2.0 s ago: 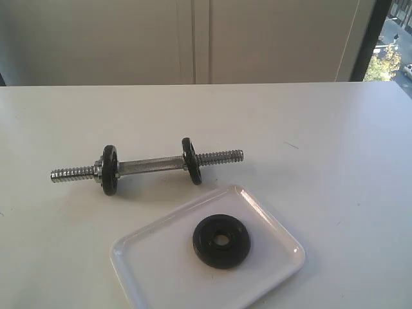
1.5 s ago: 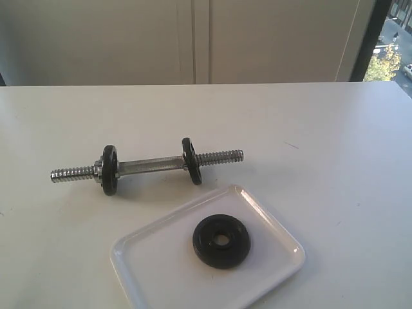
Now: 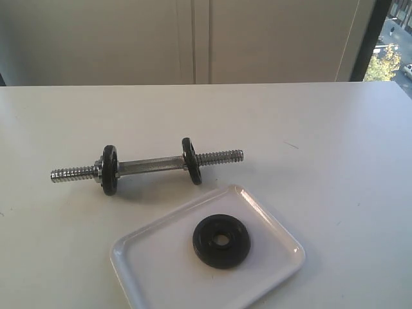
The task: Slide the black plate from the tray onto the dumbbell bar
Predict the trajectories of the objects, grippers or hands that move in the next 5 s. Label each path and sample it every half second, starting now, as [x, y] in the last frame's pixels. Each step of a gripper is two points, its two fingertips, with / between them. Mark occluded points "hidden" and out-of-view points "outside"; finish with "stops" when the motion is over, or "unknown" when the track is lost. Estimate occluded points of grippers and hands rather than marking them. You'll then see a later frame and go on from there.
robot's left gripper: outside [97, 128]/[98, 129] [159, 139]/[161, 150] [168, 142]/[172, 168] [168, 155]/[173, 179] [169, 162]/[174, 177] [169, 161]/[174, 176] [166, 164]/[170, 180] [165, 162]/[169, 178] [163, 152]/[167, 168] [162, 151]/[166, 167]
robot's right gripper: outside outside outside outside outside outside outside outside outside outside [392, 172]/[392, 172]

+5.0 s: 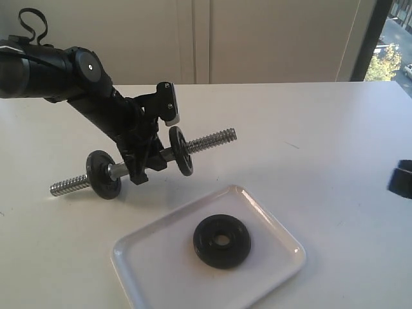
black weight plate: [221, 241] [221, 241] [221, 241] [221, 241] [223, 239] [224, 239] [226, 239] [241, 212] [249, 113] [247, 121] [245, 128]
robot's right gripper: [392, 172]/[392, 172] [222, 184]/[245, 166] [207, 237]/[234, 199] [201, 260]/[226, 217] [209, 265]/[234, 218] [208, 269]/[233, 221] [214, 274]/[237, 225] [228, 214]/[260, 178] [236, 110]/[265, 112] [251, 126]/[267, 143] [240, 123]/[258, 138]

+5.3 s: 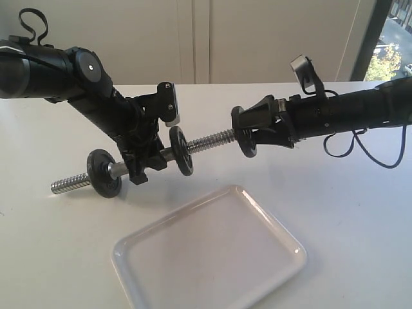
black weight plate: [243, 132] [239, 127] [233, 134] [226, 136] [216, 134] [205, 136] [197, 140] [195, 146] [197, 154] [198, 152] [199, 146]
chrome dumbbell bar with plates: [143, 162] [143, 162] [142, 162] [139, 161] [141, 158] [149, 156] [148, 156] [148, 158] [148, 162] [148, 159] [148, 153]
robot's left gripper: [162, 150]/[166, 167] [162, 150]/[166, 167] [162, 150]/[166, 167] [162, 151]/[166, 167] [158, 146]/[161, 162] [169, 142]/[174, 158] [168, 143]/[172, 159] [168, 144]/[172, 160] [169, 152]/[173, 168] [170, 149]/[174, 165] [172, 135]/[179, 154]
robot's right gripper: [232, 125]/[250, 138] [227, 119]/[245, 134] [227, 124]/[245, 139] [215, 129]/[233, 144] [204, 123]/[223, 140] [194, 124]/[211, 144] [179, 127]/[200, 146] [200, 111]/[218, 132] [238, 99]/[254, 123] [248, 95]/[261, 120] [247, 95]/[261, 120]

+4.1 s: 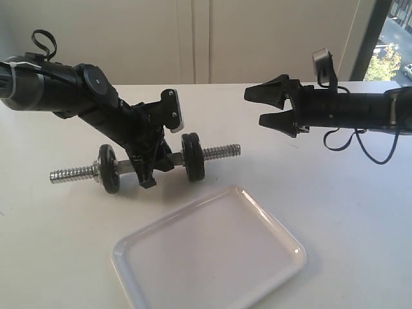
black weight plate: [197, 156] [198, 151] [200, 145] [199, 139] [198, 133] [197, 129] [198, 131] stops
chrome dumbbell bar with plates: [147, 164] [148, 158] [148, 152] [149, 146] [149, 139] [149, 135] [148, 137] stops
robot's left gripper: [169, 152]/[173, 168] [170, 150]/[174, 165] [173, 133]/[180, 152] [157, 96]/[158, 98] [162, 124]/[163, 126] [162, 126]/[163, 128] [163, 130]/[164, 132] [163, 131]/[164, 133] [163, 128]/[163, 130] [162, 114]/[163, 115] [126, 66]/[127, 67]
robot's right gripper: [245, 97]/[259, 121] [248, 95]/[261, 120] [247, 95]/[261, 120] [248, 95]/[261, 120] [248, 92]/[261, 118] [249, 91]/[260, 112] [279, 49]/[279, 49] [329, 70]/[329, 70] [345, 75]/[345, 75] [346, 75]/[346, 75] [377, 70]/[377, 70]

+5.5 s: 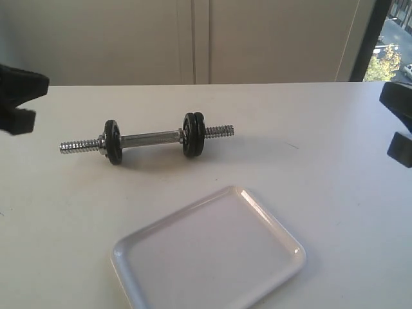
robot's left gripper: [37, 83]/[40, 84] outside outside outside outside outside outside stops
robot's right gripper: [381, 93]/[381, 93] [378, 111]/[378, 111] [377, 111]/[377, 111] [377, 111]/[377, 111] [377, 111]/[377, 111] [377, 111]/[377, 111] [377, 111]/[377, 111] outside outside outside outside

